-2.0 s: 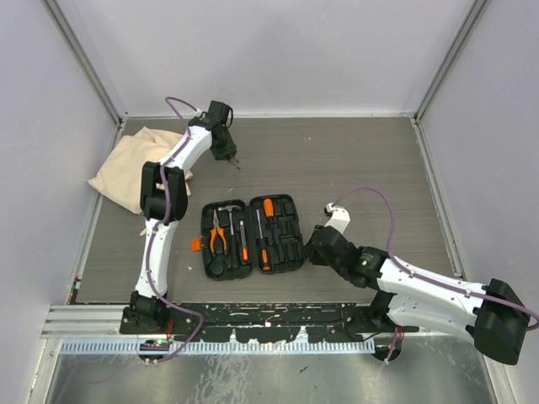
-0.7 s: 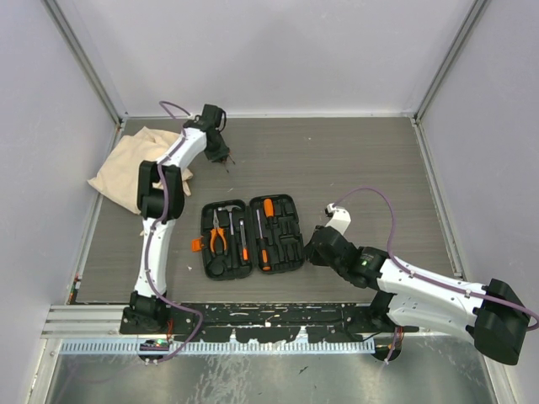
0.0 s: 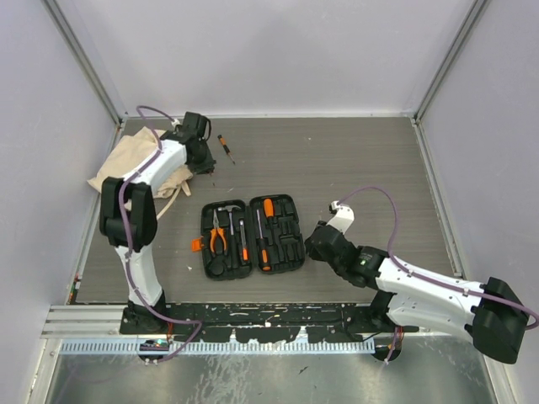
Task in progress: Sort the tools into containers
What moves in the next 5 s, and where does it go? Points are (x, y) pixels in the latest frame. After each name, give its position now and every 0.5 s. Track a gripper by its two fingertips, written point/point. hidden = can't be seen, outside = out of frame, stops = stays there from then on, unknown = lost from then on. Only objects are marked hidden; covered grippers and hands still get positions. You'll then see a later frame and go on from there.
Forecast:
small orange and black screwdriver: (209, 170) (227, 174) (247, 184) (266, 203) (276, 214) (271, 214) (257, 216) (254, 215) (256, 211) (259, 206) (268, 210)
robot's left gripper: (209, 172)/(212, 171) (226, 182)/(229, 181) (242, 190)/(245, 189) (268, 214)/(270, 214) (275, 218)/(278, 219) (270, 219)/(272, 221) (251, 216)/(252, 220) (250, 213)/(250, 216) (257, 209)/(257, 212) (261, 209)/(261, 212) (260, 208)/(259, 225)
robot's right gripper: (307, 241)/(310, 242) (310, 227)/(313, 228) (324, 237)/(327, 239) (328, 248)/(330, 250) (332, 240)/(337, 244) (317, 214)/(327, 210) (301, 191)/(316, 179) (273, 194)/(287, 187) (268, 219)/(278, 213) (269, 224)/(272, 222) (288, 220)/(291, 219)

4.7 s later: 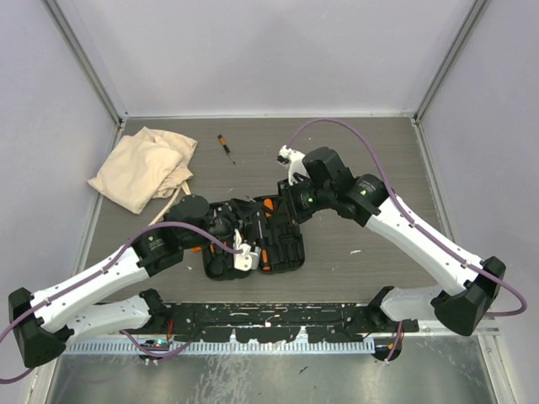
small orange and black screwdriver: (260, 205) (275, 216) (290, 227) (300, 235) (297, 237) (295, 238) (294, 239) (294, 241) (294, 242) stops
robot's left gripper: (262, 206)/(260, 218) (254, 204)/(258, 223) (210, 174)/(234, 187) (202, 168)/(227, 171) (201, 170)/(226, 174) (203, 173)/(228, 177) (203, 174)/(228, 178) (208, 179)/(234, 182) (210, 204)/(234, 202) (212, 206)/(235, 204) (215, 210)/(238, 207)
robot's right gripper: (273, 221)/(276, 219) (298, 223)/(301, 222) (294, 240)/(297, 240) (297, 245)/(300, 245) (293, 243)/(296, 243) (293, 246)/(296, 246) (293, 249)/(299, 249) (299, 243)/(305, 243) (290, 236)/(294, 236) (294, 241)/(296, 241) (294, 245)/(296, 244)

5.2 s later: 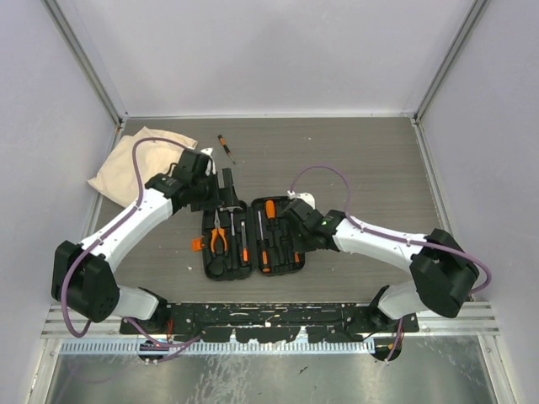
robot's left gripper: (213, 207)/(238, 203) (204, 204)/(232, 198) (201, 205)/(229, 200) (201, 210)/(228, 205) (201, 213)/(228, 208) (198, 215)/(225, 209) (203, 178)/(231, 171) (219, 161)/(239, 156) (219, 160)/(235, 156) (223, 158)/(237, 155) (222, 156)/(233, 153)
robot's right gripper: (297, 247)/(298, 247) (295, 236)/(297, 235) (294, 241)/(296, 241) (294, 245)/(296, 244) (295, 246)/(295, 246) (295, 245)/(297, 245) (290, 231)/(296, 231) (303, 247)/(309, 248) (304, 248)/(310, 249) (307, 251)/(313, 252) (309, 254)/(315, 255)

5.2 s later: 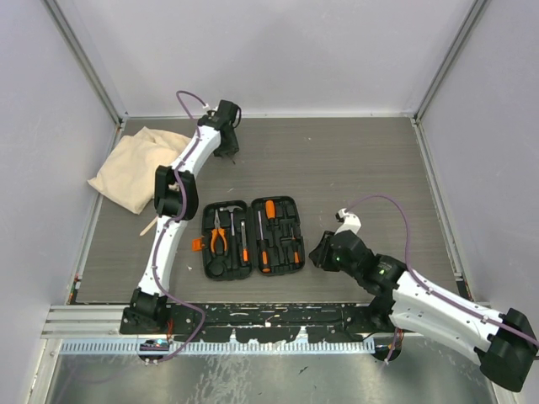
small orange and black screwdriver: (227, 150) (228, 150) (232, 150) (257, 162) (276, 207) (254, 221) (250, 235) (255, 236) (258, 231) (270, 232) (280, 231)
robot's left gripper: (222, 155)/(232, 152) (225, 154)/(227, 153) (231, 153)/(233, 153) (254, 165)/(256, 166) (269, 214)/(271, 215) (247, 225)/(249, 227) (244, 233)/(244, 236) (249, 233)/(249, 237) (252, 232)/(252, 236) (251, 216)/(252, 241) (218, 181)/(241, 203)
robot's right gripper: (310, 255)/(316, 255) (316, 256)/(322, 257) (327, 244)/(334, 245) (341, 222)/(349, 223) (329, 217)/(341, 209) (293, 234)/(299, 216) (277, 243)/(280, 218) (267, 242)/(271, 224) (265, 240)/(266, 237) (270, 242)/(272, 238) (285, 237)/(288, 236)

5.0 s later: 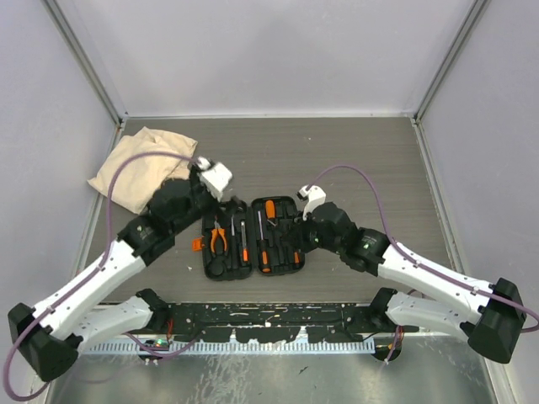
small orange and black screwdriver: (280, 231) (295, 242) (288, 243) (287, 244) (286, 245) hidden (285, 249) stops
robot's left gripper: (216, 180)/(240, 202) (194, 177)/(224, 185) (194, 179)/(223, 187) (194, 180)/(224, 188) (195, 182)/(224, 190) (195, 192)/(225, 196) (191, 199)/(221, 202) (192, 201)/(222, 204) stops
robot's right gripper: (285, 237)/(289, 236) (293, 248)/(297, 248) (288, 247)/(292, 247) (287, 250)/(291, 250) (284, 256)/(292, 256) (278, 248)/(294, 245) (285, 243)/(291, 241) stops

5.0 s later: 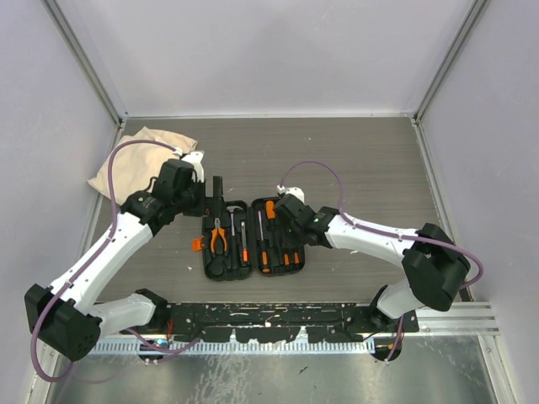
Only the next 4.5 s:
small orange and black screwdriver: (295, 247) (295, 247) (295, 247) (295, 247) (289, 247) (280, 246) (294, 244) (301, 247) stops
small orange and black screwdriver: (285, 249) (285, 249) (285, 249) (284, 249) (279, 248) (270, 247) (284, 246) (291, 249) stops
open black tool case: (253, 238) (253, 238) (253, 238) (252, 238) (248, 237) (239, 236) (252, 237) (259, 238) stops
robot's left gripper: (195, 204)/(225, 206) (196, 207)/(225, 209) (195, 208)/(225, 210) (195, 209)/(225, 211) (195, 211)/(225, 213) (196, 211)/(225, 212) (196, 212)/(225, 213) (197, 215)/(226, 214) stops
robot's right gripper: (283, 242)/(288, 241) (284, 244)/(286, 243) (283, 244)/(285, 244) (285, 247)/(286, 247) (282, 248)/(283, 247) (272, 246)/(273, 246) (285, 240)/(287, 240) (285, 227)/(291, 226) (295, 248)/(298, 247) (292, 253)/(294, 253)

